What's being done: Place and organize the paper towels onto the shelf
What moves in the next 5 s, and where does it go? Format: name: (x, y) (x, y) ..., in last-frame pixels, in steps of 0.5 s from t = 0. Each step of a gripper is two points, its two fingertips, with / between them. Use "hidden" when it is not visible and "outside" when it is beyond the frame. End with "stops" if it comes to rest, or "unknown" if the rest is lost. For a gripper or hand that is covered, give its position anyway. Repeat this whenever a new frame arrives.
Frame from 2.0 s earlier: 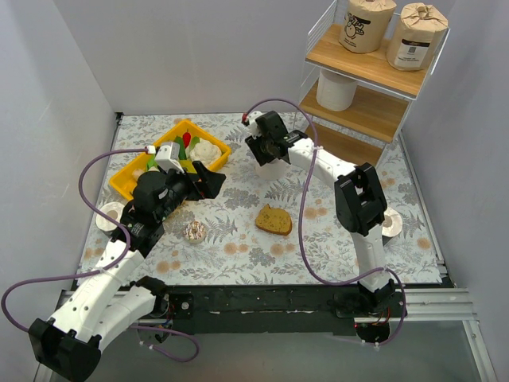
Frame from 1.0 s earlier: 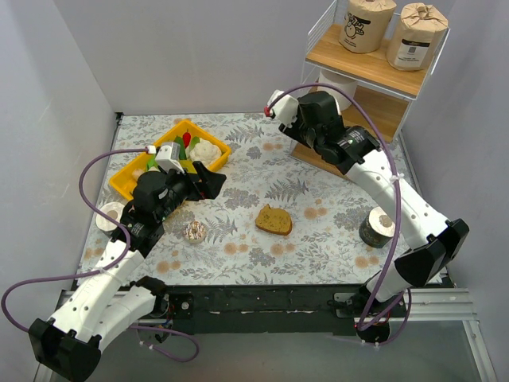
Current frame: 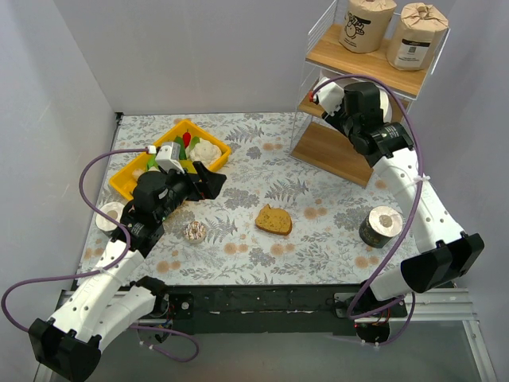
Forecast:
black-wrapped paper roll: (380, 227) (380, 227) (380, 227) (380, 227) (380, 227) (380, 227) (380, 227) (380, 227) (380, 227) (372, 223) (363, 219)
robot's right gripper: (349, 120)/(359, 110) (357, 109)/(368, 96) (350, 118)/(354, 114) (364, 113)/(368, 110) (356, 118)/(362, 113) (340, 154)/(369, 147) (360, 194)/(384, 204) (375, 208)/(393, 218) (370, 211)/(388, 220) (370, 213)/(379, 216) (335, 205)/(344, 202)

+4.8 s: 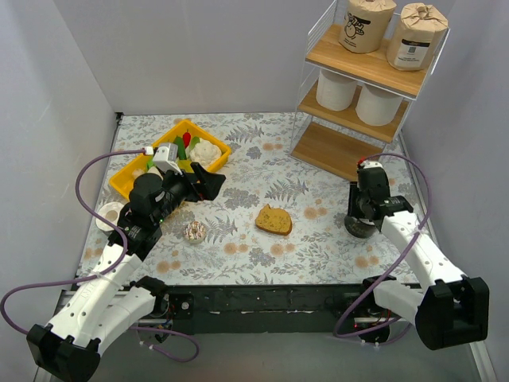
black-wrapped paper roll: (363, 219) hidden hidden hidden hidden (356, 153) (360, 154) stops
robot's left gripper: (200, 175)/(224, 175) (201, 175)/(225, 176) (201, 175)/(225, 176) (201, 175)/(225, 176) (201, 175)/(225, 176) (201, 175)/(225, 176) (201, 175)/(225, 176) (201, 176)/(225, 176) (199, 177)/(223, 175) (180, 182)/(206, 171) (110, 198)/(129, 176)
robot's right gripper: (352, 209)/(362, 210) (321, 202)/(328, 196) (331, 178)/(335, 170) (338, 167)/(342, 159) (342, 161)/(349, 148) (341, 156)/(347, 146) (334, 163)/(338, 155) (344, 165)/(348, 157) (306, 166)/(318, 151) (295, 173)/(320, 160) (302, 181)/(323, 174)

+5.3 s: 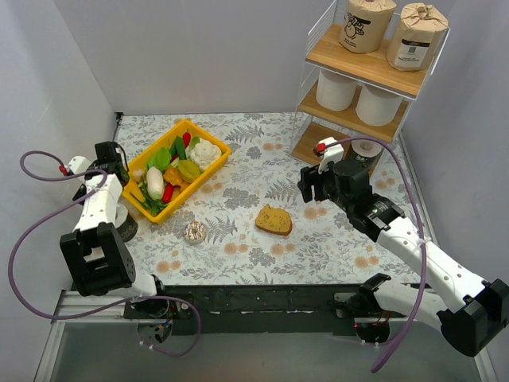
black-wrapped paper roll: (117, 222) (117, 222) (117, 222) (117, 222) (116, 224) (115, 227) (116, 228) (124, 216) (167, 182) (238, 173) (278, 180)
robot's left gripper: (99, 213)/(113, 189) (99, 212)/(112, 188) (104, 217)/(117, 192) (111, 224)/(121, 205) (108, 222)/(112, 212) (104, 223)/(109, 210) (110, 228)/(114, 216) (106, 223)/(109, 215) (161, 164)/(169, 158) (243, 169)/(252, 169) (288, 174)/(296, 176)
robot's right gripper: (298, 183)/(317, 175) (297, 181)/(315, 174) (296, 182)/(314, 176) (298, 183)/(316, 177) (298, 183)/(316, 176) (300, 182)/(318, 175) (303, 182)/(321, 175) (303, 182)/(321, 175) (305, 184)/(323, 177) (316, 183)/(335, 177) (319, 184)/(339, 178)

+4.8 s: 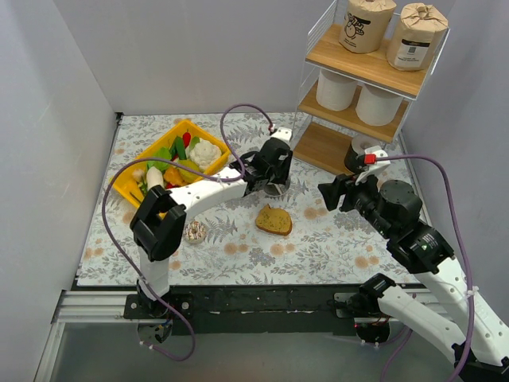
black-wrapped paper roll: (275, 179) (284, 181) (289, 181) (289, 181) (289, 181) (289, 181) (291, 179) (312, 162) (317, 151) (320, 148) (328, 142)
robot's left gripper: (276, 171)/(285, 174) (287, 169)/(310, 177) (275, 152)/(304, 159) (221, 180)/(251, 185) (202, 180)/(232, 182) (197, 180)/(228, 182) stops
robot's right gripper: (319, 184)/(338, 177) (320, 181)/(340, 175) (315, 175)/(334, 170) (296, 174)/(313, 169) (273, 175)/(289, 168) (277, 181)/(290, 174) (280, 178)/(287, 173) (301, 169)/(306, 163) (309, 158)/(313, 151) (311, 157)/(314, 150) (314, 153)/(319, 139)

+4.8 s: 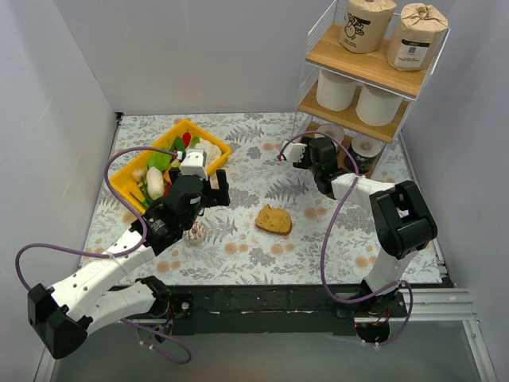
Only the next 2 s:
robot's left gripper: (197, 182)/(227, 184) (197, 182)/(227, 184) (199, 179)/(229, 183) (206, 180)/(234, 188) (208, 179)/(235, 189)
robot's right gripper: (315, 153)/(320, 140) (304, 151)/(310, 137) (275, 176)/(297, 157) (305, 185)/(333, 178) (312, 187)/(340, 183)

